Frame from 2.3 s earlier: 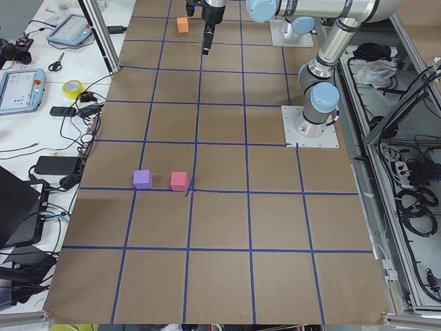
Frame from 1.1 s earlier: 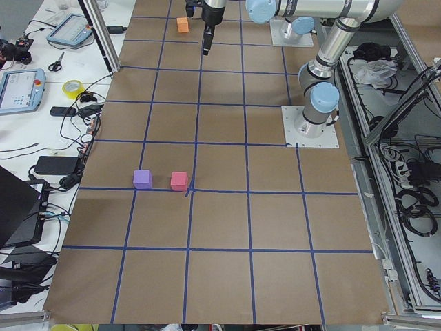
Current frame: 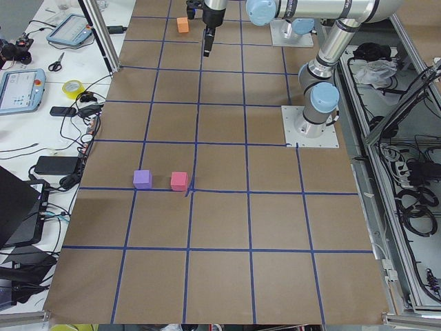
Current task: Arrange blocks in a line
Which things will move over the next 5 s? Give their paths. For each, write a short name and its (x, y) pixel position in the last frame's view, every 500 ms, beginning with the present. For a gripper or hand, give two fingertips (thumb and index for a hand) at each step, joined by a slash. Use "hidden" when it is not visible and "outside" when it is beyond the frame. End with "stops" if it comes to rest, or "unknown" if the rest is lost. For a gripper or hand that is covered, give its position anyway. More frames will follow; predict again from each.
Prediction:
robot's right gripper: outside outside outside outside (193, 2)/outside (187, 11)/(187, 2) (183, 19)/(183, 10) (182, 24)/(182, 15) (181, 24)/(180, 16) (182, 28)/(181, 19) (183, 30)/(181, 22)

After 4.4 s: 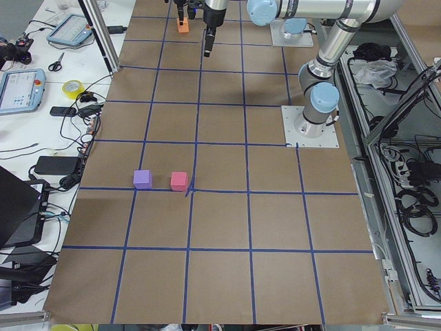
orange block: (183, 25) (181, 25) (180, 25) (179, 26) (179, 41) (180, 57) (180, 67) (181, 71) stops
robot's right gripper: (181, 27)/(180, 19) (183, 30)/(181, 22) (182, 28)/(181, 23) (179, 29)/(179, 23) (179, 44)/(181, 38) (178, 62)/(179, 56) (180, 73)/(181, 67) (180, 74)/(182, 66) (184, 57)/(185, 46) (188, 22)/(189, 12) (190, 2)/outside

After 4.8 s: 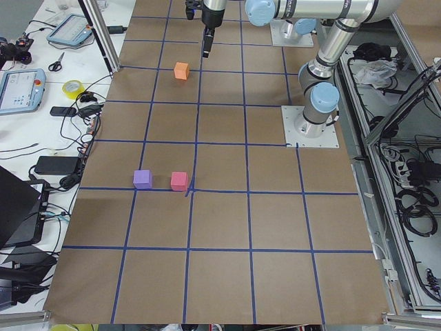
orange block: (181, 71) (181, 71) (181, 71) (181, 71) (181, 71) (181, 71) (181, 71) (180, 71) (174, 72) (170, 98) (166, 124)
robot's left gripper: (205, 58)/(206, 44) (193, 64)/(195, 50) (178, 66)/(182, 54) (174, 69)/(179, 57) (176, 71)/(181, 60) (179, 74)/(183, 63) (180, 77)/(185, 67) (181, 78)/(184, 70) (175, 78)/(177, 72) (168, 101)/(168, 95) (169, 131)/(168, 124)
robot's right gripper: (189, 8)/outside outside outside stops

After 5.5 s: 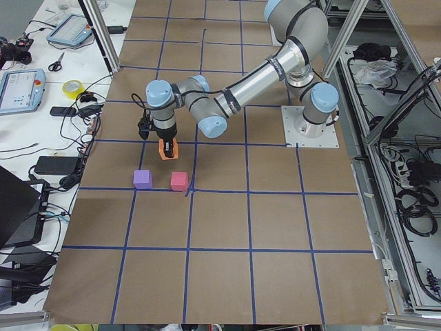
orange block: (168, 149) (163, 159) (158, 166) (158, 171) (158, 175) (158, 177) stops
robot's left gripper: (171, 156)/(171, 146) (162, 168)/(163, 157) (161, 175)/(161, 164) (161, 180)/(161, 169) (161, 182)/(162, 171) (160, 185)/(162, 174) (161, 186)/(162, 175) (161, 187)/(163, 176) (160, 187)/(162, 176) (159, 188)/(161, 178) (158, 190)/(163, 174)

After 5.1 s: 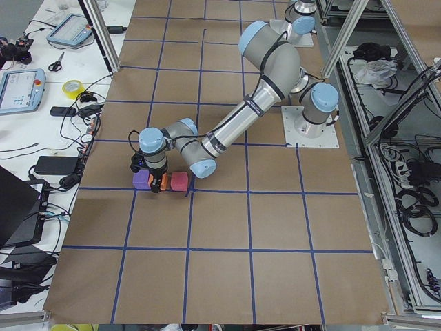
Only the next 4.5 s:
person's hand: outside outside outside outside outside (26, 17)/(29, 20) (28, 6)/(31, 6) outside outside (7, 32)/(11, 36)
robot's left gripper: (158, 190)/(163, 173) (161, 172)/(167, 153) (183, 131)/(188, 111) (205, 109)/(205, 90) (206, 76)/(202, 60) (207, 54)/(202, 40) (211, 50)/(207, 37) (211, 48)/(210, 36) (205, 49)/(208, 36) (205, 50)/(207, 36)

